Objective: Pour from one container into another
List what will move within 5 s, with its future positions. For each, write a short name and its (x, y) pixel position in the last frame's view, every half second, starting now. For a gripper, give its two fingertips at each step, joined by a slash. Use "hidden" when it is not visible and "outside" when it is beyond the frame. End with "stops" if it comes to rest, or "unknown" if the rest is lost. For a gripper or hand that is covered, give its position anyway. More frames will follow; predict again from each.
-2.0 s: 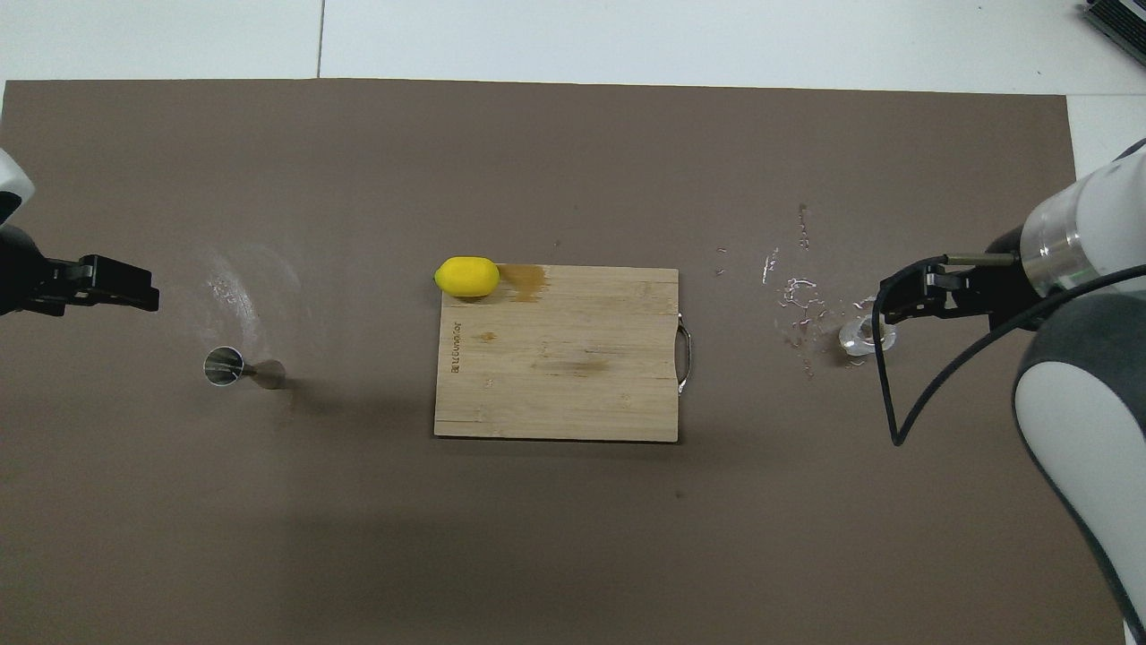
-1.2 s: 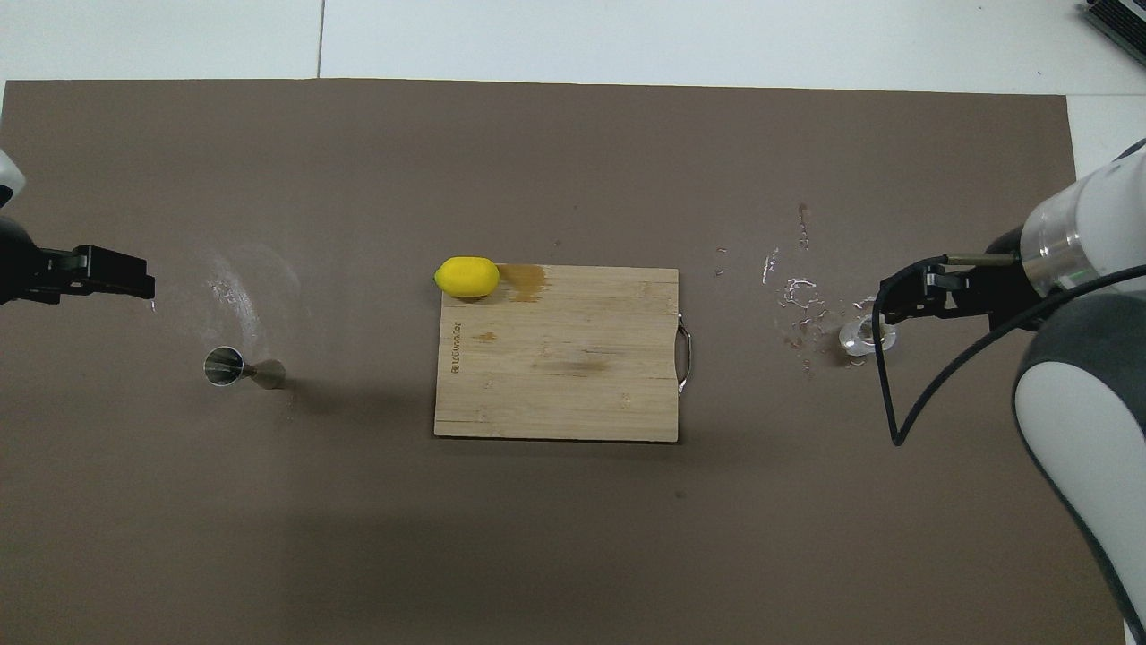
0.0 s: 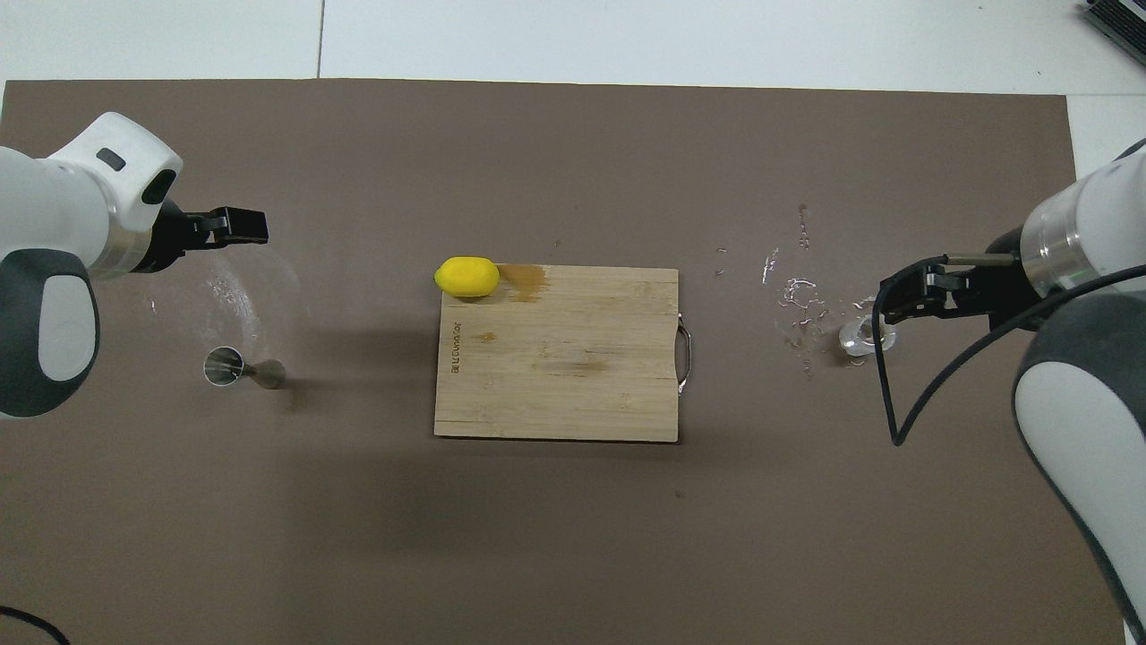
robot's left gripper: (256, 225)/(179, 238) (295, 281)/(219, 289) (300, 299)/(225, 303) (234, 307)/(185, 287) (212, 359)/(201, 317) (195, 388)/(208, 332) (230, 407)/(239, 339) (230, 410)/(236, 340) (235, 406)/(236, 335) (230, 402)/(229, 336) (238, 384)/(237, 347)

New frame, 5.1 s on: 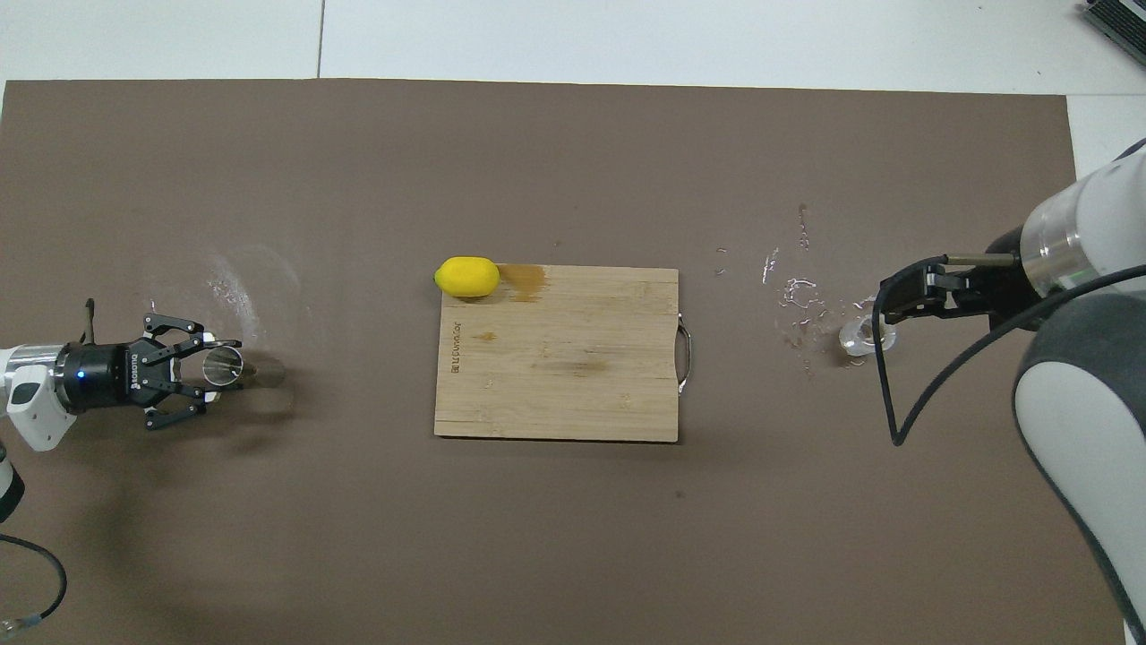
metal jigger: (244, 369) (253, 363) (308, 355) (398, 358) (481, 352) (599, 345) (624, 346) stops
robot's left gripper: (238, 383)/(236, 346) (249, 376)/(249, 339) (314, 366)/(319, 327) (402, 369)/(406, 330) (533, 357)/(528, 318) (627, 353)/(616, 315) (645, 360)/(634, 324) (645, 369)/(629, 318) (627, 363)/(605, 296) (560, 360)/(548, 289) (440, 399)/(449, 327)
robot's right gripper: (990, 319)/(892, 313) (990, 319)/(892, 313) (990, 319)/(892, 313) (990, 319)/(892, 313) (990, 320)/(893, 312) (986, 340)/(900, 300) (956, 349)/(907, 279) (962, 358)/(934, 289) (961, 357)/(939, 296) (928, 360)/(907, 303) (902, 359)/(881, 303)

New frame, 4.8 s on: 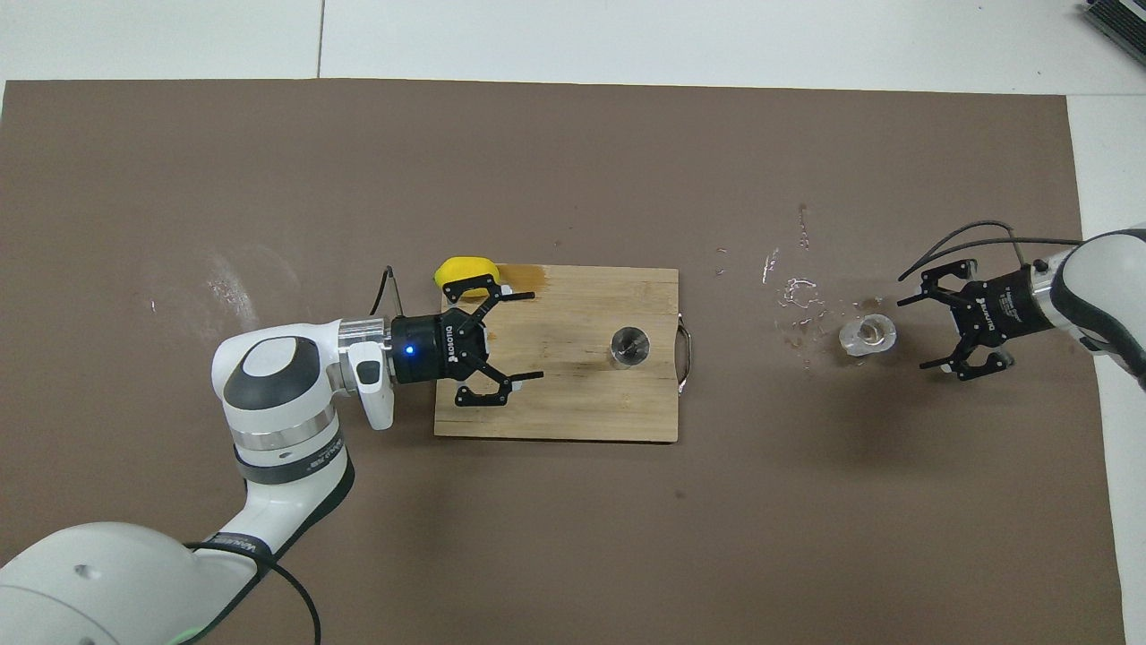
small clear glass: (867, 335) (867, 335) (867, 335) (870, 333) (863, 326) (779, 317) (729, 307) (699, 306) (691, 299) (687, 299) (669, 308)
robot's left gripper: (495, 385)/(495, 313) (318, 409)/(340, 340) (226, 384)/(252, 318) (166, 336)/(188, 263) (140, 333)/(149, 260) (126, 332)/(107, 270) (143, 293)/(86, 253) (153, 277)/(82, 261) (128, 269)/(47, 254) (98, 272)/(12, 261) (116, 256)/(27, 248)
robot's right gripper: (912, 362)/(891, 306) (883, 360)/(863, 305) (875, 352)/(862, 318) (876, 348)/(865, 317) (858, 338)/(846, 305) (787, 337)/(776, 301) (737, 328)/(730, 290) (709, 326)/(703, 287) (703, 319)/(697, 280) (698, 319)/(692, 281) (681, 325)/(675, 287)

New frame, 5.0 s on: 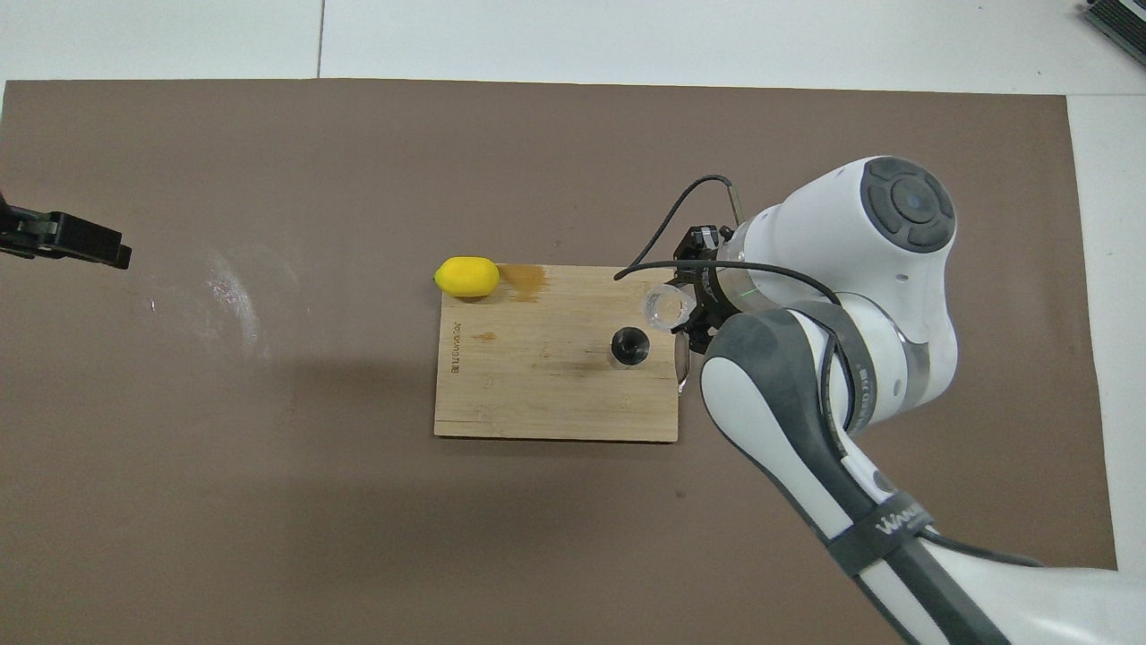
small clear glass: (668, 308) (659, 316) (663, 321) (662, 323) (659, 326) (657, 332) (656, 338) (661, 334) (716, 308) (796, 303) (829, 316)
robot's left gripper: (118, 256)/(29, 248) (119, 256)/(30, 247) (114, 255)/(24, 247) (113, 254)/(22, 247) (107, 255)/(15, 249) (83, 283)/outside stops
robot's right gripper: (679, 325)/(673, 288) (677, 332)/(667, 294) (679, 331)/(666, 294) (683, 333)/(667, 297) (685, 336)/(667, 301) (686, 339)/(667, 304) (679, 350)/(661, 314) (684, 347)/(670, 310) (719, 327)/(711, 289) (801, 322)/(797, 286) (840, 338)/(836, 305)

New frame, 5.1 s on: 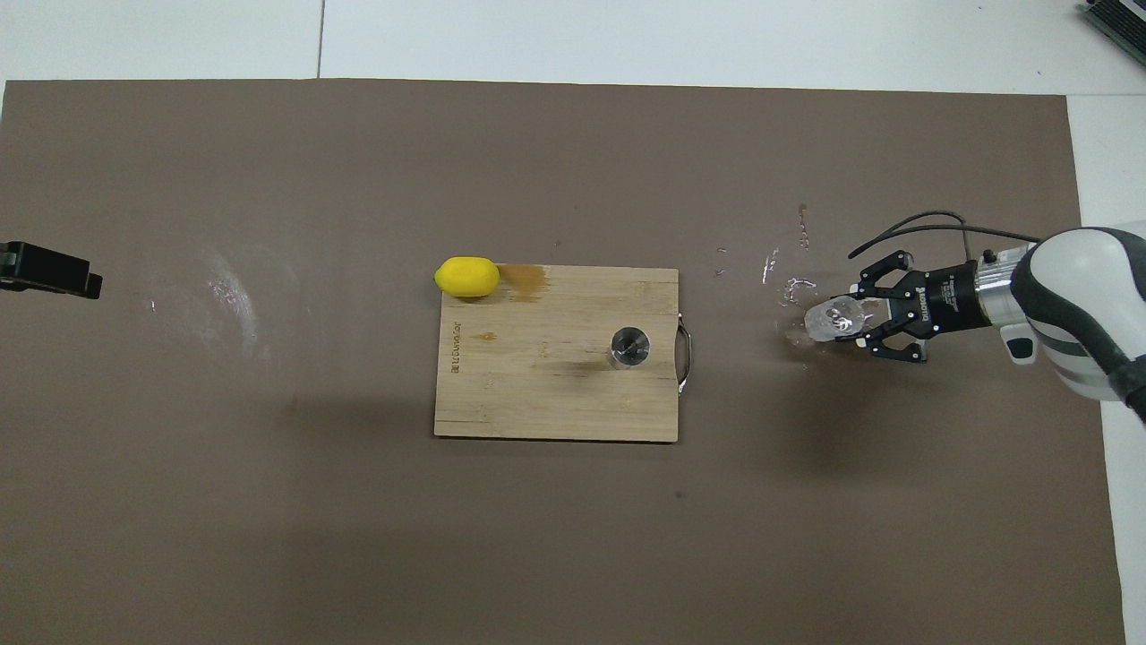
small clear glass: (834, 319) (860, 326) stops
robot's right gripper: (848, 340)/(844, 307) (867, 345)/(864, 312) (885, 358)/(881, 300) (930, 352)/(921, 287) (929, 377)/(886, 325) (905, 361)/(842, 328) (926, 324)/(842, 303) (995, 301)/(895, 285) (1014, 299)/(914, 286) (1026, 294)/(926, 280) (1037, 294)/(937, 278)

